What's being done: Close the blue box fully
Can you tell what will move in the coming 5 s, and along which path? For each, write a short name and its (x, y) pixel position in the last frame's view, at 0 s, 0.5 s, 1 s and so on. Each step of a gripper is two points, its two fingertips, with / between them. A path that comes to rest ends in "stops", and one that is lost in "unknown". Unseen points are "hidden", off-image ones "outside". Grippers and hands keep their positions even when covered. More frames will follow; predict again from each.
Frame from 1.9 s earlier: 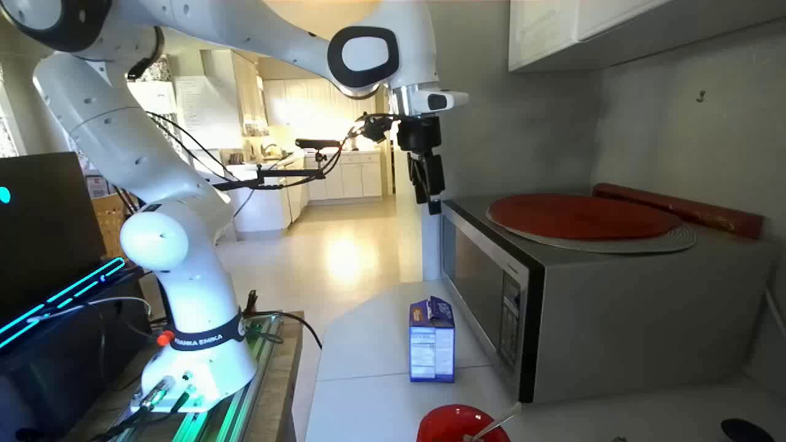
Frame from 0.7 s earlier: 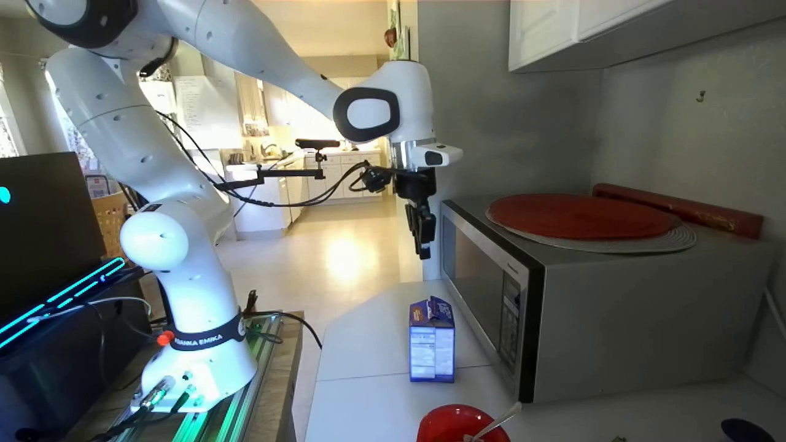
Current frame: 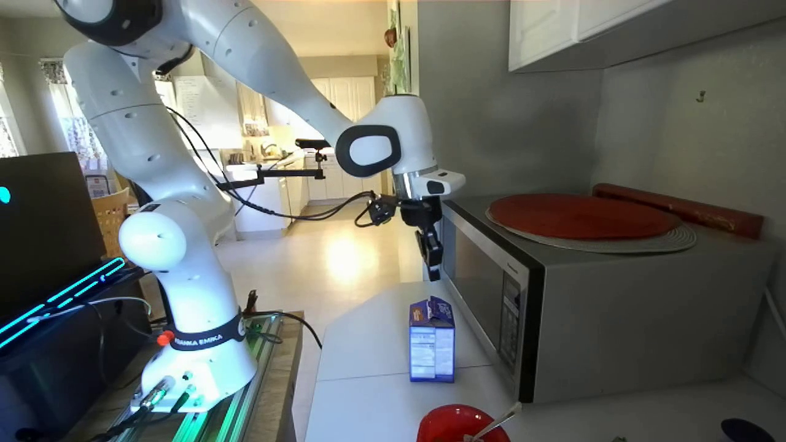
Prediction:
gripper: (436, 279)/(436, 279) (430, 299)/(430, 299) (427, 304)/(427, 304) (429, 304)/(429, 303) (433, 300)/(433, 300) (436, 304)/(436, 304) (438, 311)/(438, 311) (437, 315)/(437, 315) (436, 316)/(436, 316) (432, 319)/(432, 319) (426, 319)/(426, 319)

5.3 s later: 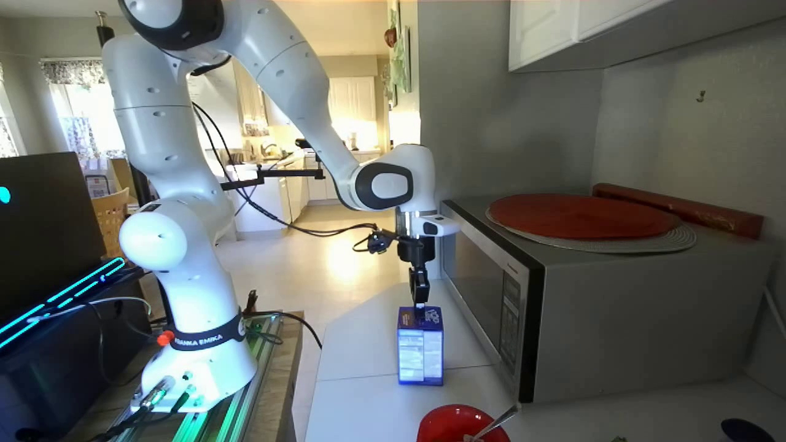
blue box: (420, 346) (420, 346) (420, 346) (421, 346) (423, 345) (425, 345) (430, 344) (433, 344) stops
gripper: (421, 318)/(421, 318) (417, 316)/(417, 316) (413, 319)/(413, 319) (415, 321)/(415, 321) (418, 322)/(418, 322) (419, 322)/(419, 322) (428, 316)/(428, 316) (433, 316)/(432, 316) (435, 319)/(435, 319) stops

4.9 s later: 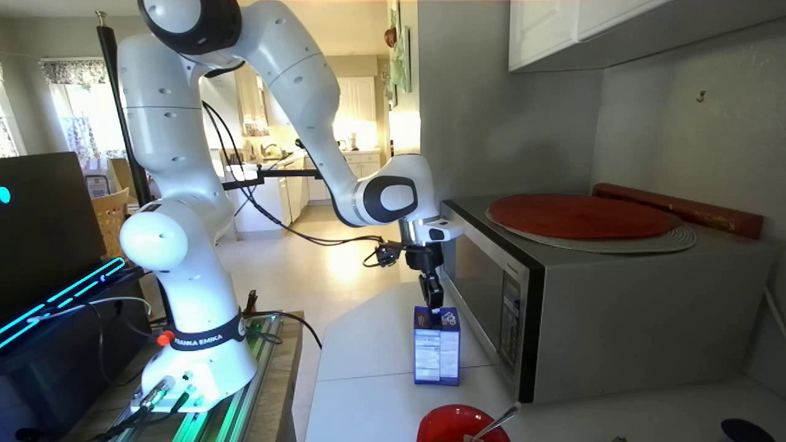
gripper: (438, 323)/(438, 323) (438, 323)/(438, 323) (438, 324)/(438, 324) (438, 325)/(438, 325) (436, 326)/(436, 326) (429, 324)/(429, 324) (419, 319)/(418, 319) (416, 315)/(416, 314) (417, 312)/(417, 312) (422, 313)/(422, 313) (421, 321)/(421, 321)

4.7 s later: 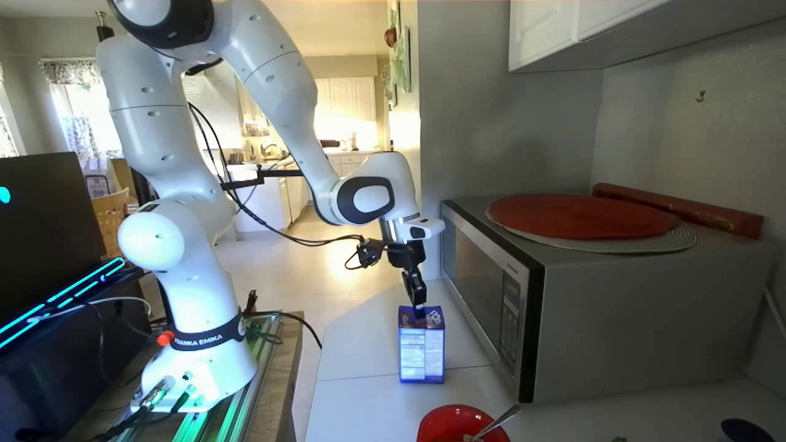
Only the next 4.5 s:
gripper: (422, 317)/(422, 317) (421, 322)/(421, 322) (421, 324)/(421, 324) (421, 321)/(421, 321) (422, 313)/(422, 313) (422, 305)/(422, 305) (413, 296)/(410, 293) (401, 280)/(394, 271) (400, 265)/(392, 256) unknown

